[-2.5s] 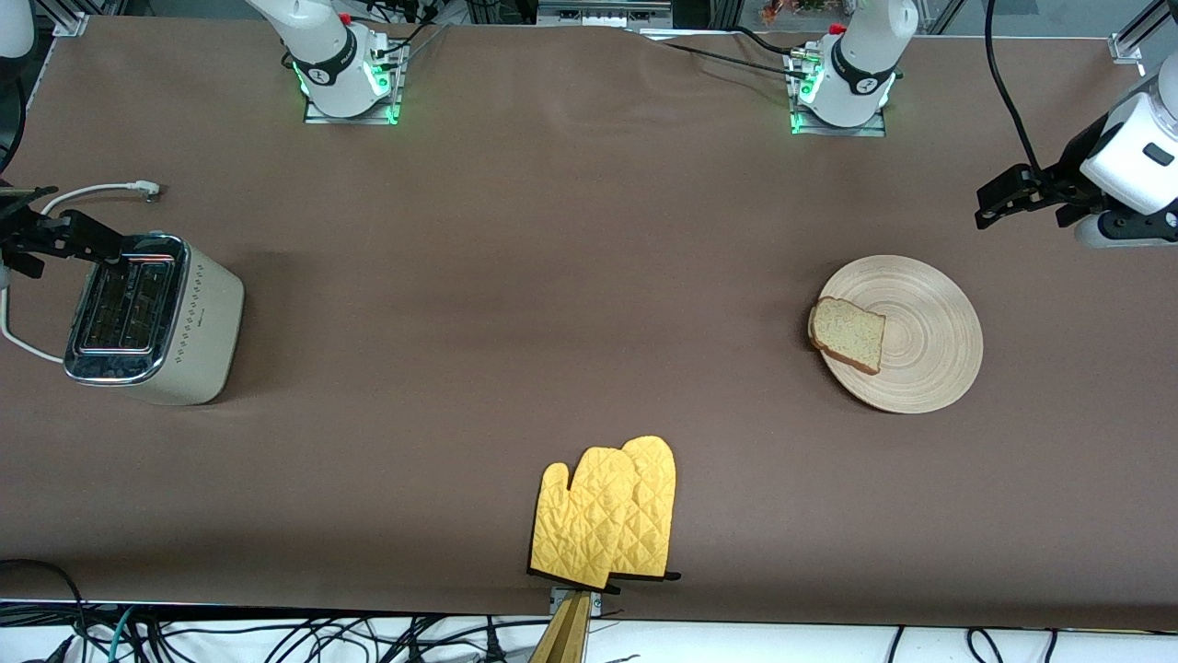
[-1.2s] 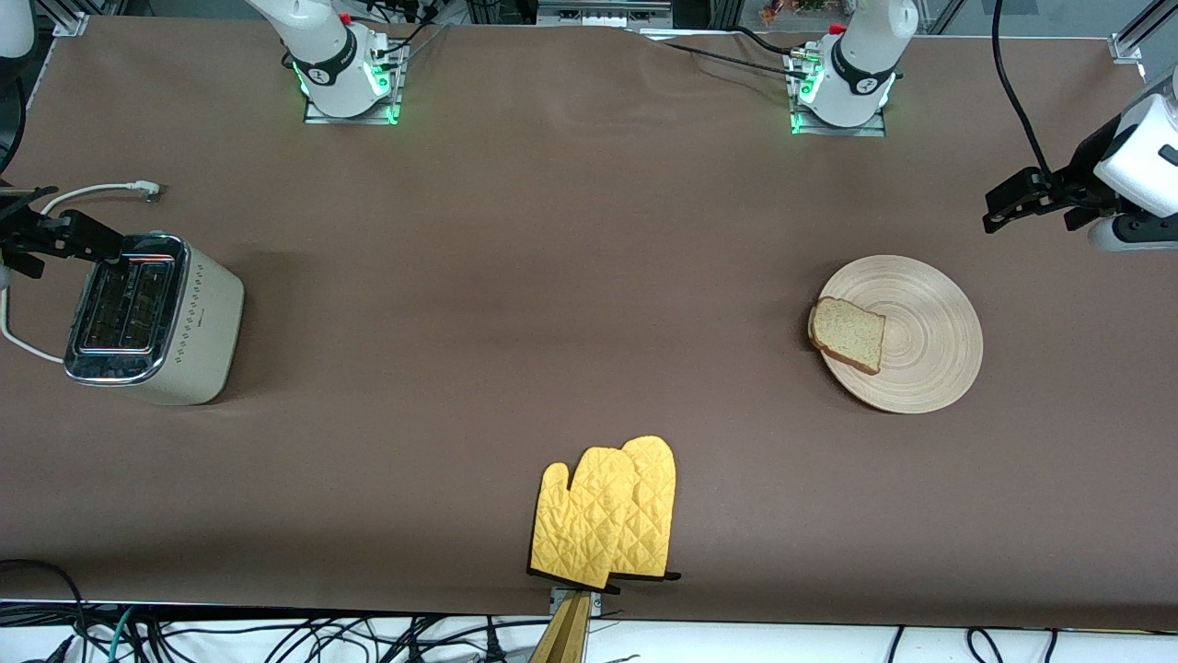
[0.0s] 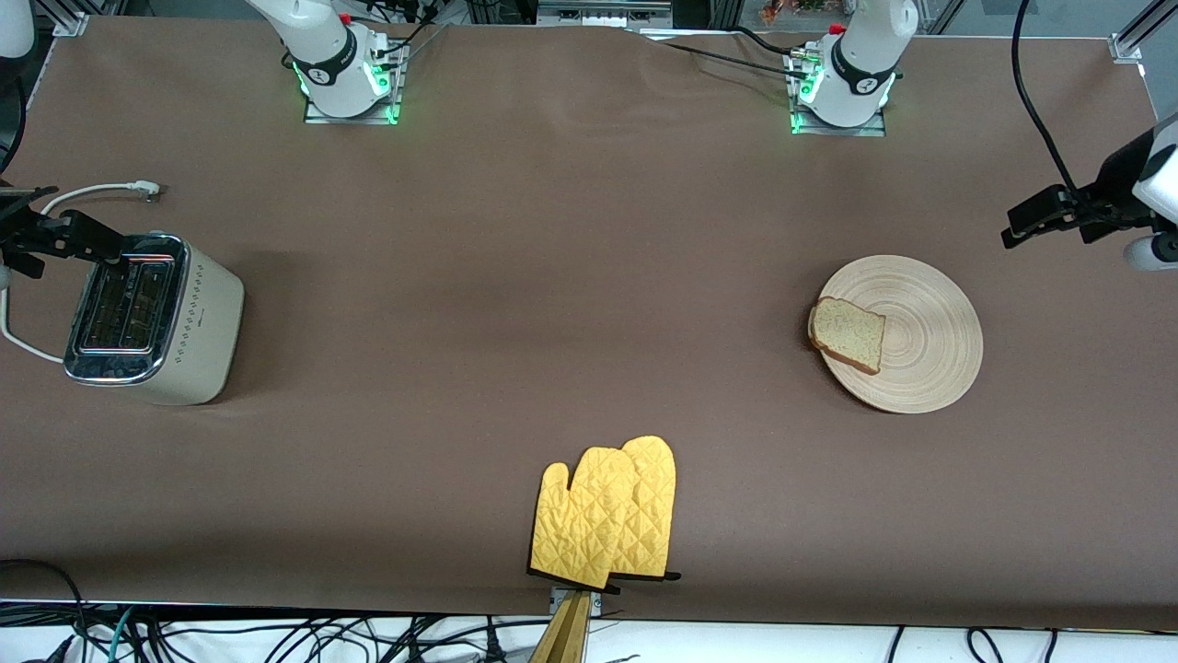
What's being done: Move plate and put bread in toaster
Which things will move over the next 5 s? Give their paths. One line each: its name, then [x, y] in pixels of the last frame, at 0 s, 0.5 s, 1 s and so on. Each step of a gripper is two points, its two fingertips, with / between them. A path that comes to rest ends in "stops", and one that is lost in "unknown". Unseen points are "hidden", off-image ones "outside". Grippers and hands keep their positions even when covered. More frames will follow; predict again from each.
robot's left gripper: [1007, 240]/[1079, 235] [1024, 252]/[1091, 246] [1011, 234]/[1082, 235] [1010, 232]/[1082, 233] [1011, 231]/[1088, 230] [1034, 231]/[1106, 227] [1079, 261]/[1137, 265] [1068, 281]/[1100, 290] [1030, 297]/[1045, 309] [991, 312]/[998, 322] [970, 319]/[971, 329]

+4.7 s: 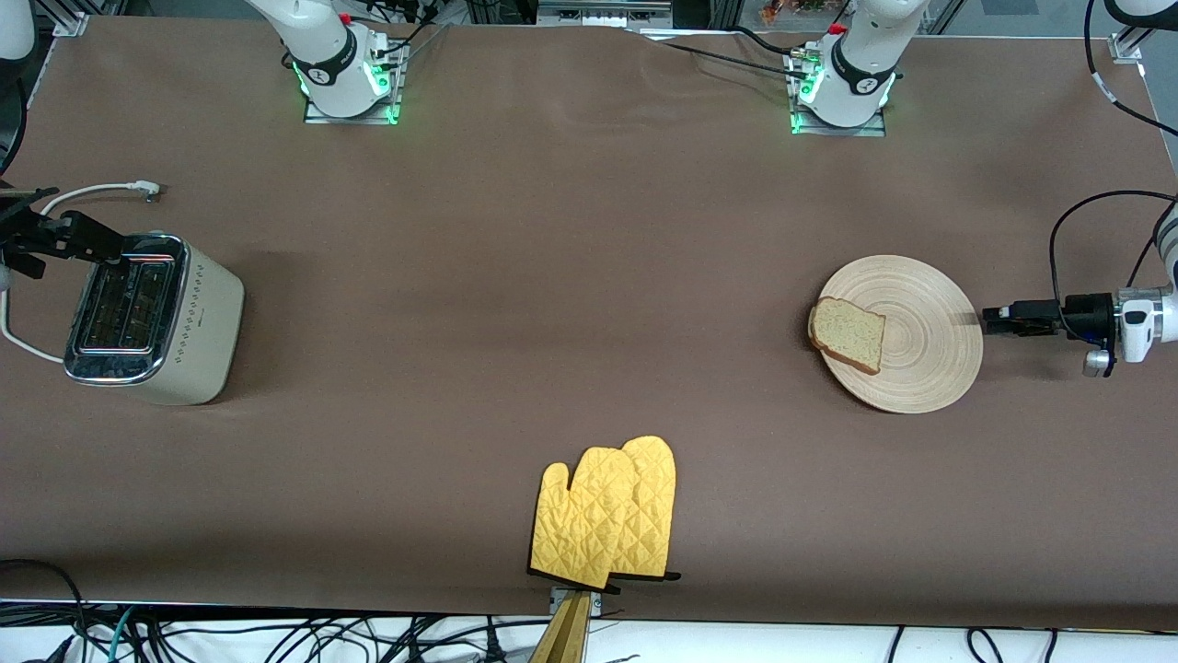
round wooden plate: [900, 333] [900, 333] [900, 333] [899, 333] [898, 333] [884, 334] [853, 337] [807, 341] [713, 341] [619, 341] [585, 333]
slice of bread: [849, 333] [849, 333] [849, 333] [848, 333] [846, 331] [832, 330] [803, 330] [760, 330] [666, 332] [572, 333] [539, 326]
robot's left gripper: [983, 315]/[987, 326] [962, 319]/[962, 329] [949, 321]/[949, 327] [944, 322]/[944, 327] [943, 327]/[942, 328] [934, 328]/[934, 330] [908, 333]/[908, 334] [853, 346]/[852, 348] [751, 352]/[752, 353] [668, 341]/[670, 342] [631, 331]/[633, 332]

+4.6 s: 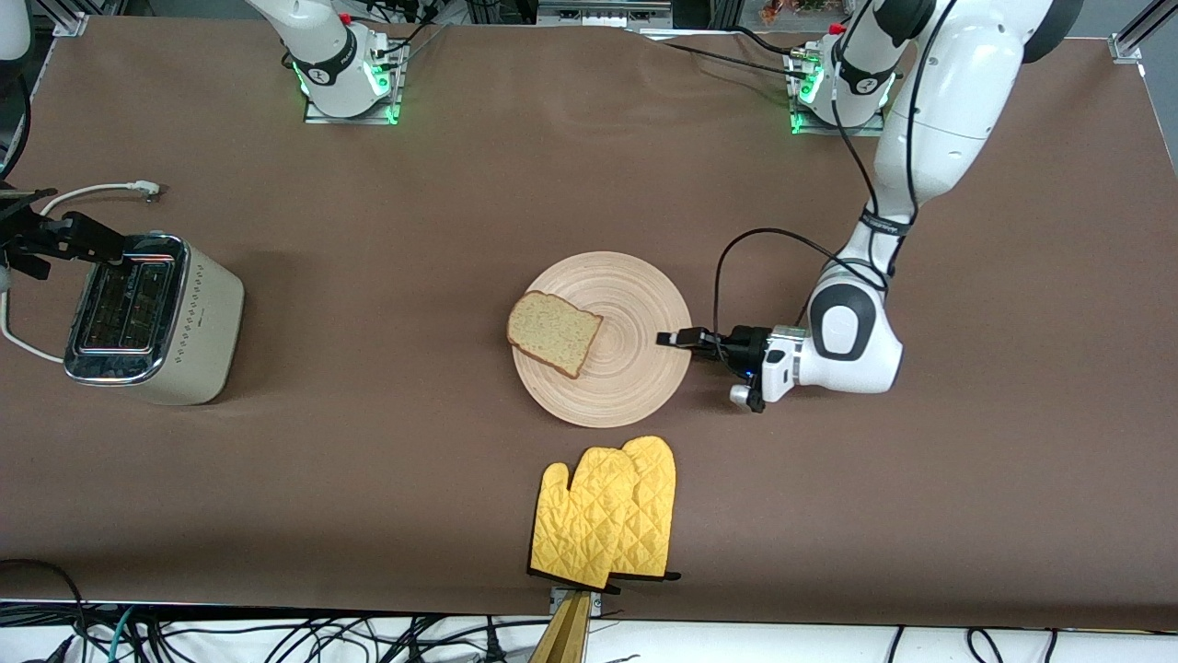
round wooden plate: [602, 339] [579, 330] [564, 324] stops
slice of bread: [554, 331] [533, 324] [520, 318] stops
robot's left gripper: [655, 337]/[657, 338] [626, 329]/[628, 330] [615, 320]/[617, 321] [616, 323]/[618, 324] [627, 322]/[637, 327] [743, 325]/[765, 335] [878, 312]/[931, 328] [923, 301]/[981, 315] [957, 248]/[1021, 245] [963, 209]/[1035, 198] [967, 211]/[1039, 199]
robot's right gripper: [50, 272]/[127, 270] [50, 272]/[127, 270] [50, 272]/[127, 270] [50, 272]/[127, 270] [50, 272]/[127, 270] [51, 273]/[127, 270] [52, 273]/[128, 271] [61, 277]/[136, 274] [78, 283]/[151, 280] [119, 290]/[187, 284] [252, 294]/[311, 296]

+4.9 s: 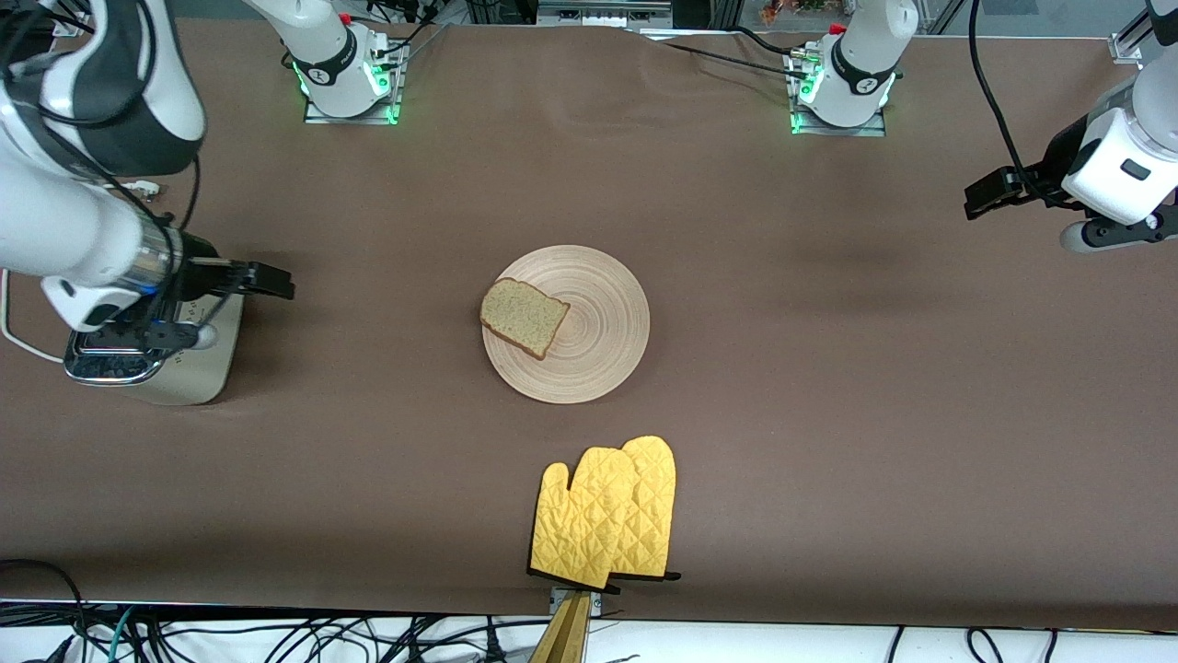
robot's right gripper: [228, 291]/[288, 292] [302, 299]/[353, 310] [370, 299]/[419, 315] [434, 301]/[481, 320] [451, 302]/[494, 322] [454, 292]/[497, 311] [461, 283]/[503, 302] [466, 279]/[507, 299] [481, 284]/[501, 293] [493, 286]/[496, 287] [497, 289]/[500, 290]

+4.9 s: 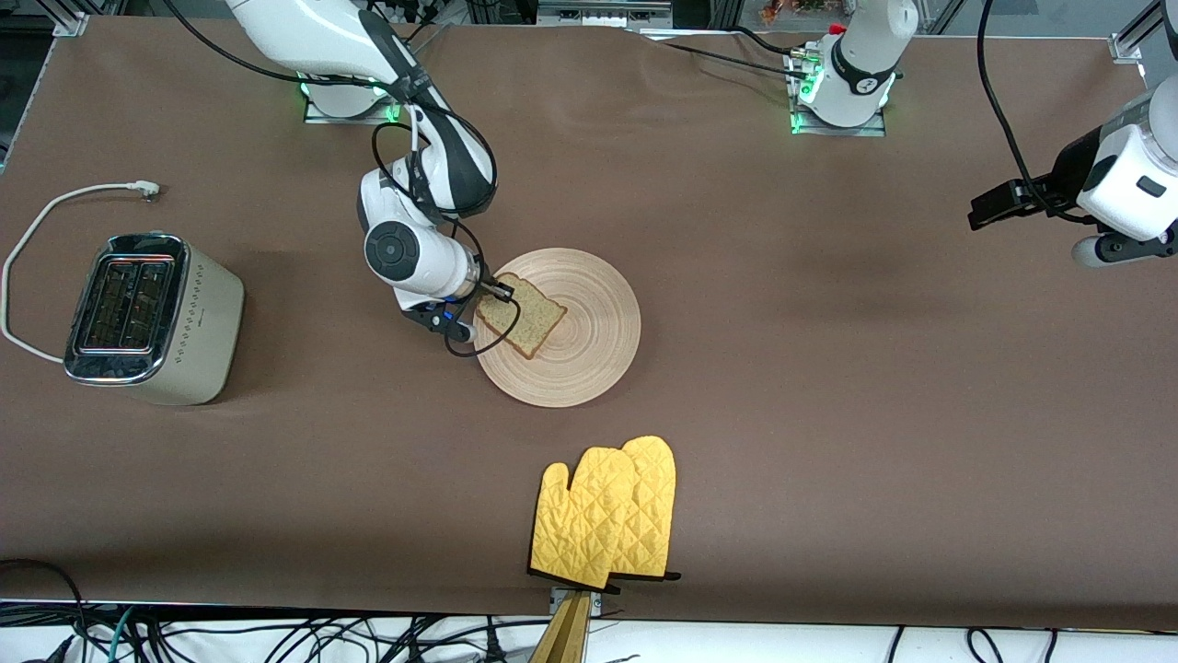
slice of bread: [521, 315] [492, 323] [462, 330] [366, 317] [259, 301] [153, 284] [93, 295] [66, 309] [51, 313] [50, 309] [59, 306]
robot's right gripper: [495, 287]/[498, 288] [499, 293]/[502, 294] [441, 301]/[444, 302] [343, 302]/[347, 303] [184, 275]/[188, 275] [99, 261]/[103, 261] [34, 273]/[39, 272] [7, 288]/[12, 287] outside outside [2, 278]/[7, 278]

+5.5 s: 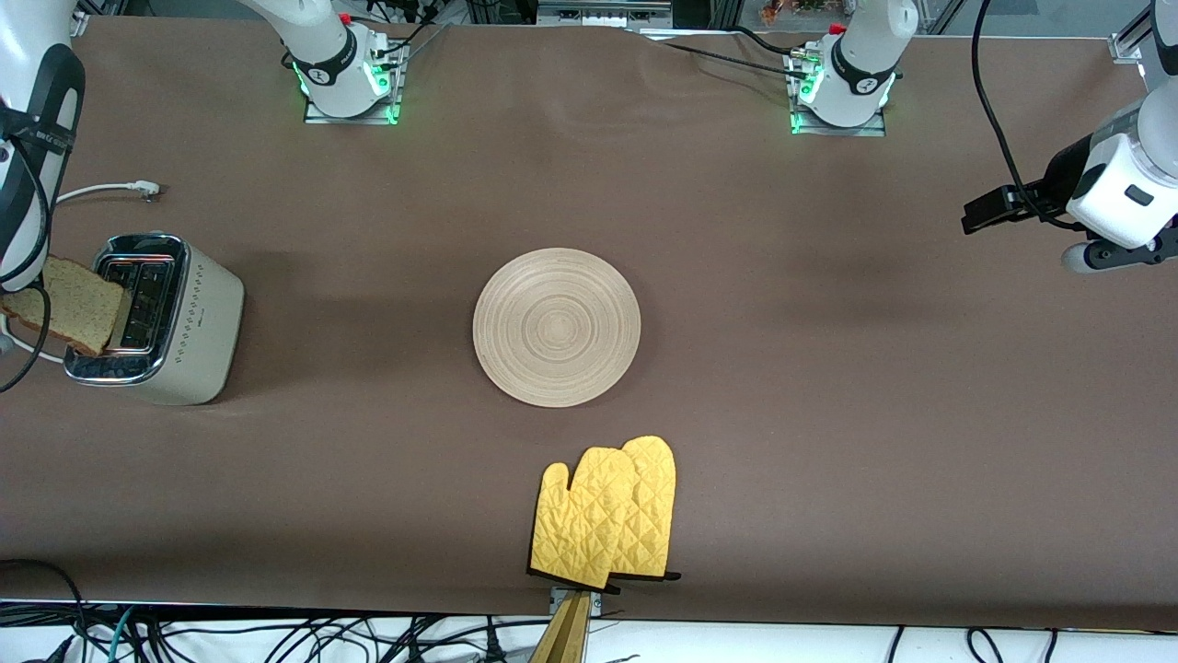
slice of bread: [64, 304] [72, 303] [79, 298] [86, 283] [83, 284] [85, 290] [90, 297] [96, 304] [101, 304] [105, 304] [110, 304]
robot's right gripper: [20, 273]/[25, 273] [35, 271]/[40, 271] [54, 261]/[59, 261] [56, 252]/[60, 252] [46, 254]/[51, 254] [54, 269]/[58, 269] [80, 286]/[84, 286] [84, 292]/[96, 293] [53, 302]/[111, 302] [26, 324]/[97, 322] [62, 332]/[134, 322]

